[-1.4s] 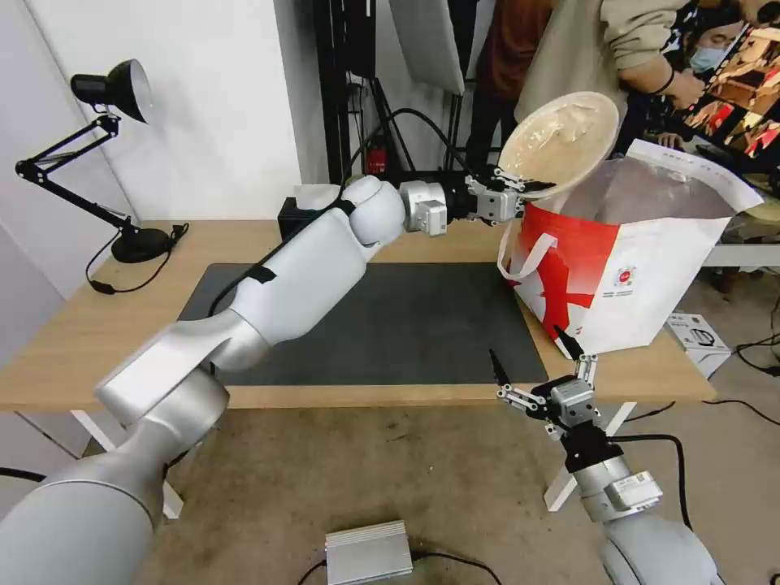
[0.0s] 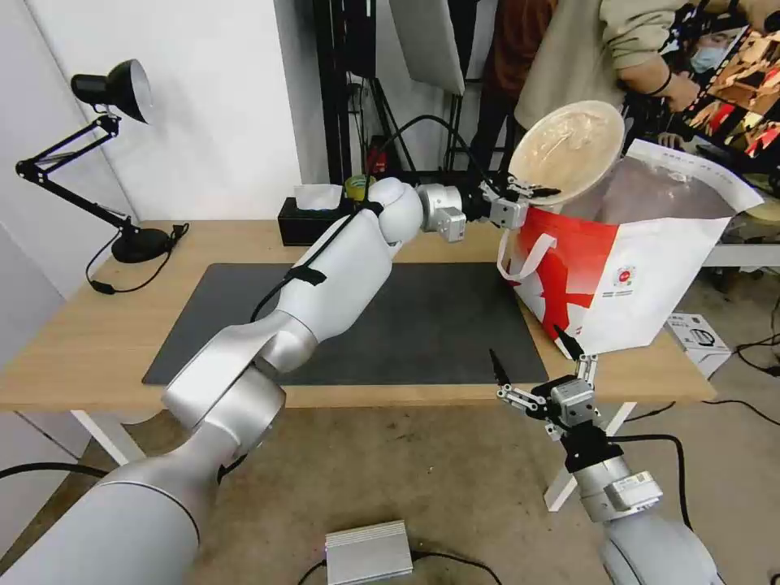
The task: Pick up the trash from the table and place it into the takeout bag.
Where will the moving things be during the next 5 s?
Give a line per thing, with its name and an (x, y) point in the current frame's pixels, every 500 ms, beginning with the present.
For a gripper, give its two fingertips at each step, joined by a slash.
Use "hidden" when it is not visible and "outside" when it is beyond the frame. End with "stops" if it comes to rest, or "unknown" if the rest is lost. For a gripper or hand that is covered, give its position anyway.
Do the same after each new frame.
beige round paper lid: (567, 152) (558, 173) (559, 182) (558, 185) (562, 193) (567, 200) (574, 194) (578, 195) hidden hidden hidden
robot's left gripper: (556, 194)/(556, 195) (544, 213)/(544, 214) (546, 220)/(546, 221) (552, 216)/(550, 221) (558, 198)/(546, 232) (558, 182)/(540, 236) (562, 160)/(546, 217) (564, 124)/(556, 186) (564, 95)/(565, 162) (547, 57)/(567, 126) outside/(471, 43)

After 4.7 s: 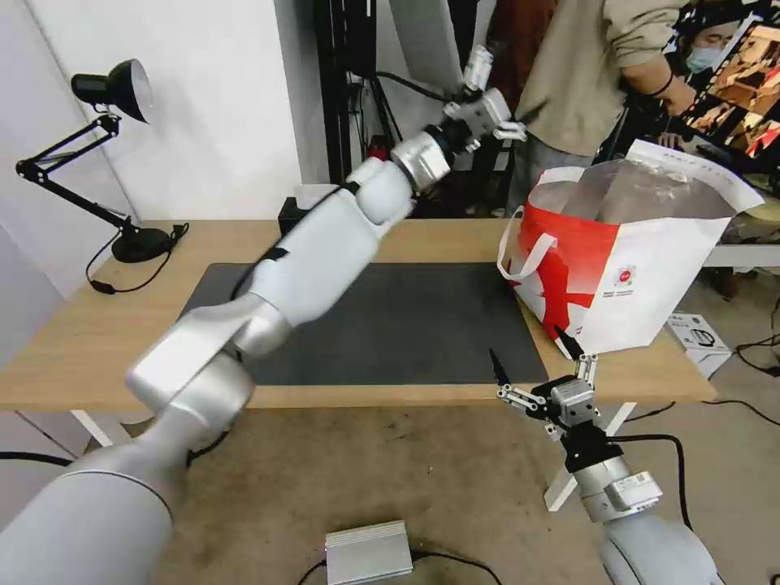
robot's left gripper: (509, 29)/(542, 96) outside/(420, 15) outside/(350, 26) (240, 35)/(310, 55) (176, 64)/(253, 85) (159, 129)/(237, 142) (204, 216)/(275, 226) (202, 281)/(275, 294) (230, 310)/(301, 327) (241, 338)/(306, 353) (233, 344)/(298, 358)

